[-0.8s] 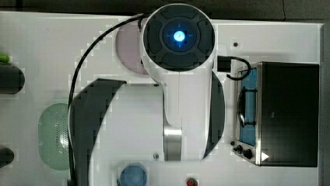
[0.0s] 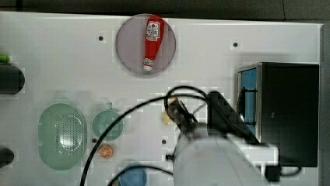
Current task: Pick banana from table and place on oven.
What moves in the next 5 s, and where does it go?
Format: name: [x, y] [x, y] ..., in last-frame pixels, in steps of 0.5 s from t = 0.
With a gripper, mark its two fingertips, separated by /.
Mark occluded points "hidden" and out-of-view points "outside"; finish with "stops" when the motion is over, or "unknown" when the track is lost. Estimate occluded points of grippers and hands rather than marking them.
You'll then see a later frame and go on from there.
peeled yellow toy banana: [173, 114] [173, 114] [173, 114] hidden hidden [174, 109] hidden [194, 102] [202, 98] hidden [296, 138]
gripper: [206, 144]/[181, 112] [188, 115]/[170, 95] [181, 121]/[167, 104] [181, 114]/[167, 98] [179, 121]/[170, 110] [180, 111]/[174, 104] [180, 120]/[174, 112] [193, 114]/[182, 100] [226, 102]/[216, 90] [290, 128]/[281, 119] [323, 143]/[302, 125]

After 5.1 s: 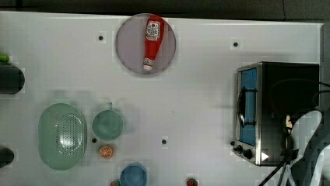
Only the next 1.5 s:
gripper: [323, 140]/[300, 121] [321, 121]/[293, 104] [266, 126]/[240, 102] [194, 127]/[165, 97]

